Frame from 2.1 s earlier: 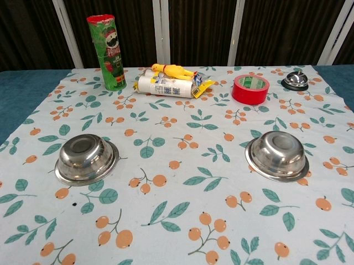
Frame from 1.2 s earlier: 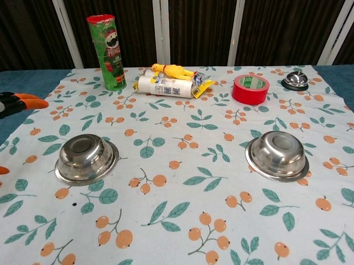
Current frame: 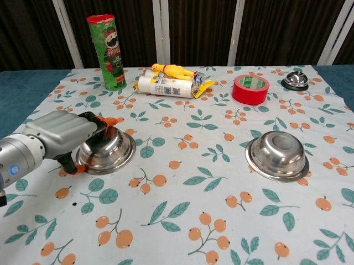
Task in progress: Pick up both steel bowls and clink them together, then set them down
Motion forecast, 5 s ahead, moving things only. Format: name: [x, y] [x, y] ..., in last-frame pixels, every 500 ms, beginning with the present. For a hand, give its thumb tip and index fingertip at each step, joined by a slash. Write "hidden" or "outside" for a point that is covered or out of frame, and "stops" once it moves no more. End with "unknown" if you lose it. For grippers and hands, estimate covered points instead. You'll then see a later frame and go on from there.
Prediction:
steel bowl: [106, 150] [115, 154] [118, 155] [119, 155] [116, 147] [88, 115] [46, 79] [30, 74] [28, 75] [27, 77] [20, 77]
steel bowl: [277, 156] [277, 156] [277, 156] [277, 156] [277, 156] [277, 156] [275, 155] [270, 153] stops
left robot hand: [85, 168]/[118, 121] [97, 172]/[129, 119] [107, 176]/[137, 121] [114, 178]/[141, 130] [111, 170]/[136, 126] [83, 140]/[110, 90] [43, 105]/[70, 50] [26, 100]/[53, 45] [23, 101]/[50, 47] [23, 103]/[49, 49] [15, 102]/[40, 50]
right robot hand: outside outside outside outside outside outside outside [306, 178]/[276, 130] [291, 166]/[263, 121] [276, 168]/[248, 124] [274, 173]/[246, 131]

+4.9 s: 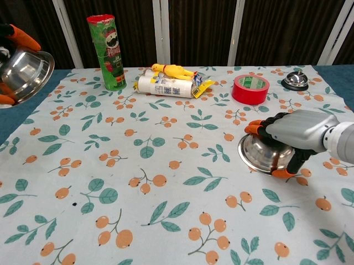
steel bowl: [19, 77] [23, 79] [25, 83] [43, 77] [76, 68] [113, 78] [143, 91] [157, 96] [151, 83] [142, 68] [161, 88]
steel bowl: [269, 151] [276, 152] [278, 147] [274, 119] [266, 85] [238, 75] [209, 82] [194, 86] [209, 89] [232, 89] [201, 81]
left robot hand: [14, 102]/[40, 50] [19, 104]/[45, 52] [22, 109]/[48, 56] [39, 105]/[64, 46] [74, 101]/[97, 31] [110, 112]/[133, 40] [139, 125]/[164, 53] [155, 130]/[178, 57] [147, 120]/[171, 43] [137, 108]/[163, 25] [159, 124]/[188, 47]
right robot hand: [272, 173]/[245, 130] [283, 172]/[252, 132] [285, 167]/[256, 127] [276, 132]/[262, 93] [264, 83]/[271, 60] [236, 60]/[245, 62] [201, 67]/[209, 71] [183, 71]/[192, 75] [199, 76]/[208, 78] [225, 76]/[231, 77] [192, 65]/[200, 70]

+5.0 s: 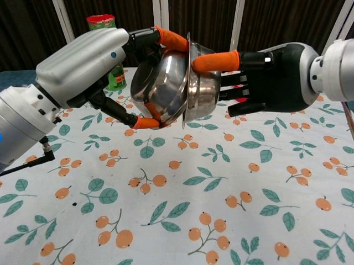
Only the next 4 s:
steel bowl: [161, 88] [161, 81] [150, 70] [133, 86] [112, 112] [101, 139] [102, 158] [106, 164] [107, 167]
steel bowl: [201, 81] [189, 80] [229, 78] [262, 88] [274, 131] [269, 165] [264, 171] [261, 178] [258, 181]
left robot hand: [159, 124]/[188, 47] [160, 119]/[186, 39] [145, 111]/[174, 28] [128, 122]/[157, 48] [107, 141]/[135, 82] [96, 164]/[122, 114] [94, 179]/[121, 129] [91, 180]/[123, 123] [88, 169]/[123, 107]
right robot hand: [192, 65]/[200, 70] [183, 63]/[192, 68] [223, 65]/[231, 66] [259, 98]/[253, 64] [281, 152]/[254, 103] [284, 189]/[244, 141] [279, 195]/[240, 147] [275, 205]/[241, 154] [279, 190]/[246, 133]

